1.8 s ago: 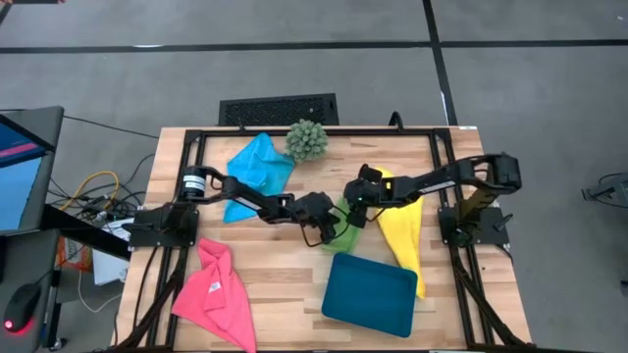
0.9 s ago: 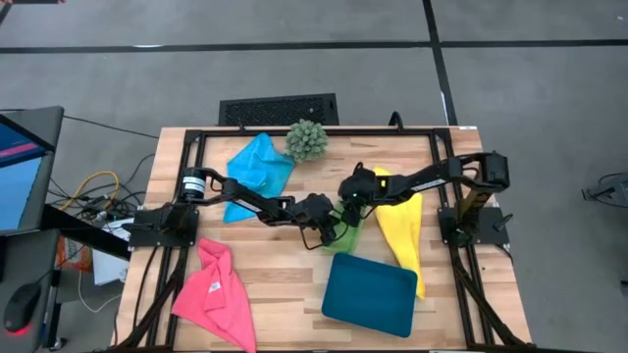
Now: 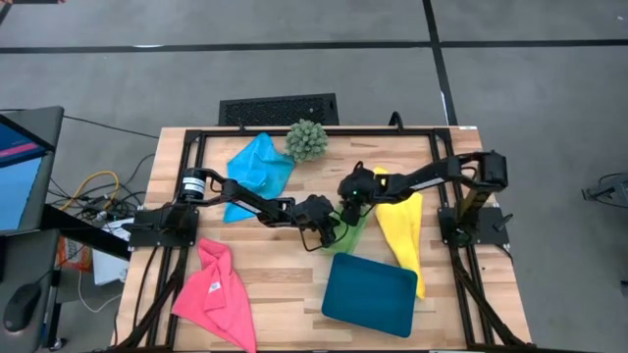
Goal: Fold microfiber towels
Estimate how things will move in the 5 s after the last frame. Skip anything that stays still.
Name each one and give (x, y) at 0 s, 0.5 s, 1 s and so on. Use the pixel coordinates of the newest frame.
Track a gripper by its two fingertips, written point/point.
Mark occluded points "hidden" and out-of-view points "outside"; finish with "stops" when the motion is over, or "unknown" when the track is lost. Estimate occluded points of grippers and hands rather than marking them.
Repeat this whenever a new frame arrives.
green towel: (343, 227) (343, 227) (342, 227) (341, 228) (339, 229) (339, 229) (339, 228) (336, 228) (324, 222) stops
robot's left gripper: (339, 224)/(339, 224) (338, 225)/(338, 225) (338, 224)/(338, 224) (338, 225)/(338, 225) (334, 212)/(334, 212) (330, 243)/(330, 243) (329, 256)/(329, 256) (319, 251)/(319, 251) (307, 240)/(307, 240) (301, 244)/(301, 248) (318, 220)/(324, 235)
robot's right gripper: (341, 202)/(344, 193) (363, 181)/(369, 173) (353, 209)/(356, 200) (378, 207)/(382, 198) (355, 212)/(359, 203) (360, 220)/(363, 212) (359, 218)/(362, 210) (359, 208)/(362, 201) (360, 205)/(363, 197) (361, 207)/(364, 199) (364, 211)/(367, 203)

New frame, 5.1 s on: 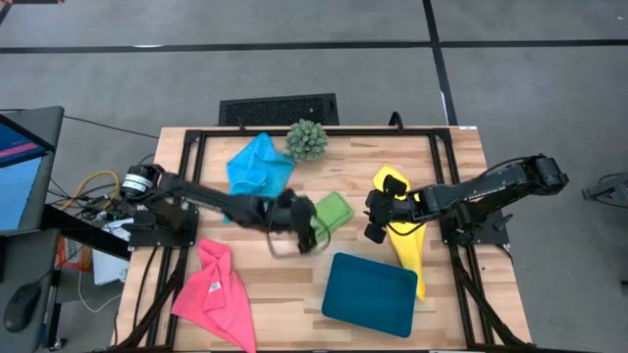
green towel: (320, 221) (320, 221) (320, 221) (321, 221) (323, 220) (333, 213) (343, 207) (353, 200) (360, 212) (365, 221) (372, 237)
robot's left gripper: (312, 212)/(318, 226) (288, 234)/(302, 234) (294, 239)/(307, 235) (301, 244)/(311, 239) (307, 237)/(307, 236) (321, 220)/(321, 220) (335, 213)/(335, 213) (343, 210)/(343, 210) (351, 211)/(352, 211) (362, 217)/(362, 217) (367, 230)/(367, 230)
robot's right gripper: (365, 212)/(368, 204) (365, 216)/(368, 208) (366, 224)/(369, 216) (367, 224)/(369, 216) (367, 226)/(370, 218) (369, 217)/(372, 209) (372, 212)/(376, 204) (382, 202)/(385, 194) (394, 193)/(398, 185) stops

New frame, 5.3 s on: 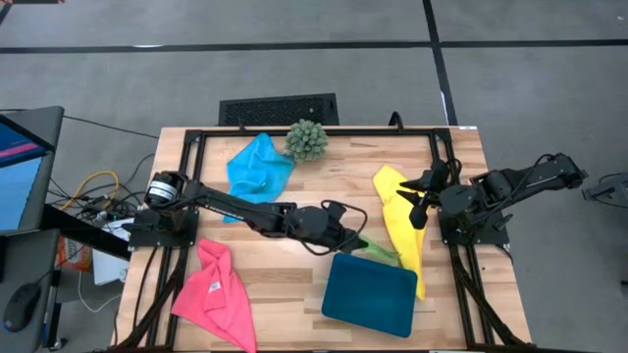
green towel: (376, 250) (391, 271) (407, 293) (414, 273) (423, 249) (423, 261) (408, 275) (386, 289) (378, 292) (372, 291) (366, 289)
robot's left gripper: (368, 242)/(368, 242) (395, 256)/(395, 256) (408, 282)/(408, 282) (415, 262)/(415, 262) (427, 249)/(427, 249) (423, 261)/(423, 261) (404, 288)/(404, 288) (361, 301)/(361, 301) (347, 291)/(347, 291) (336, 285)/(341, 298) (310, 245)/(317, 263)
robot's right gripper: (397, 191)/(401, 183) (397, 191)/(401, 183) (407, 184)/(411, 176) (412, 180)/(415, 173) stops

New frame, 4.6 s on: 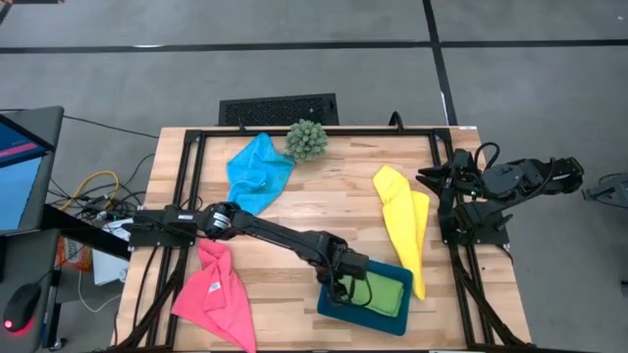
blue towel: (257, 176) (257, 176) (257, 176) (257, 176) (257, 176) (257, 176) (258, 177) (260, 185) (260, 202) (259, 209) (259, 209)
robot's left gripper: (330, 282)/(335, 297) (301, 225)/(310, 243) (253, 200)/(266, 212) (218, 212)/(232, 218) (220, 218)/(232, 224) (230, 219)/(230, 219) (244, 224)/(244, 224) (260, 237)/(260, 237) (248, 261)/(248, 261) (239, 269)/(239, 269) (240, 266)/(240, 266)
robot's right gripper: (415, 177)/(418, 170) (415, 178)/(418, 171) (415, 180)/(418, 173) (415, 180)/(418, 173) (415, 180)/(418, 173) (415, 180)/(418, 173) (404, 184)/(407, 176) (355, 201)/(357, 192) (299, 210)/(299, 200) (259, 226)/(257, 215) (250, 242)/(248, 232)

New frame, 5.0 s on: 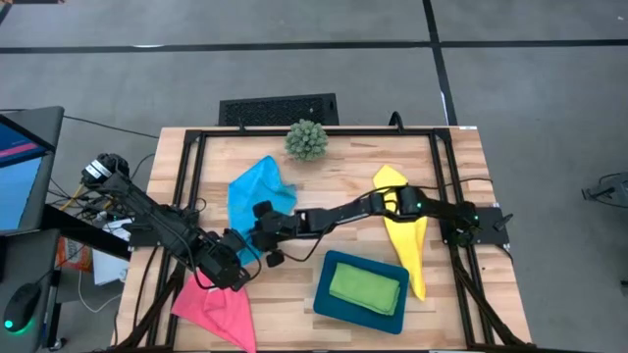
blue towel: (259, 209) (259, 211) (258, 212) (258, 214) (258, 216) (275, 199) (291, 182) (289, 169) (282, 150) (277, 142) (276, 167)
robot's left gripper: (240, 266)/(240, 266) (244, 265)/(244, 265) (252, 271)/(252, 271) (245, 277)/(245, 277) (240, 274)/(240, 274) (249, 236)/(249, 236) (246, 179)/(246, 179) (236, 149)/(236, 149) (219, 111)/(219, 111) (214, 98)/(214, 98) (228, 154)/(228, 154)
robot's right gripper: (250, 242)/(248, 232) (249, 241)/(247, 230) (253, 233)/(251, 223) (257, 220)/(257, 214) (256, 208)/(256, 207) (290, 162)/(290, 162) (322, 135)/(322, 135) (324, 133)/(324, 132) (311, 123)/(311, 123) (307, 113)/(307, 112) (304, 170)/(304, 169)

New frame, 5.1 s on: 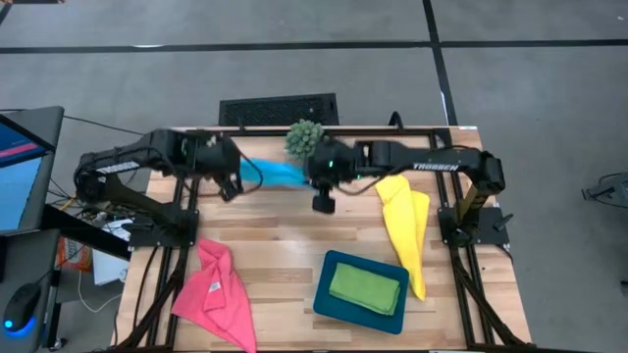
blue towel: (276, 173) (281, 209) (282, 213) stops
robot's left gripper: (232, 167)/(232, 167) (229, 205)/(229, 205) (234, 203)/(234, 203) (231, 214)/(231, 214) (230, 208)/(230, 208) (237, 206)/(237, 206) (237, 205)/(237, 205) (235, 202)/(235, 202) (239, 195)/(239, 195) stops
robot's right gripper: (305, 183)/(305, 182) (306, 218)/(306, 217) (312, 201)/(312, 199) (313, 222)/(313, 220) (314, 219)/(314, 217) (317, 215)/(317, 214) (316, 218)/(316, 216) (314, 209)/(314, 207) (315, 206)/(316, 203) (316, 202)/(318, 197) (316, 202)/(318, 196)

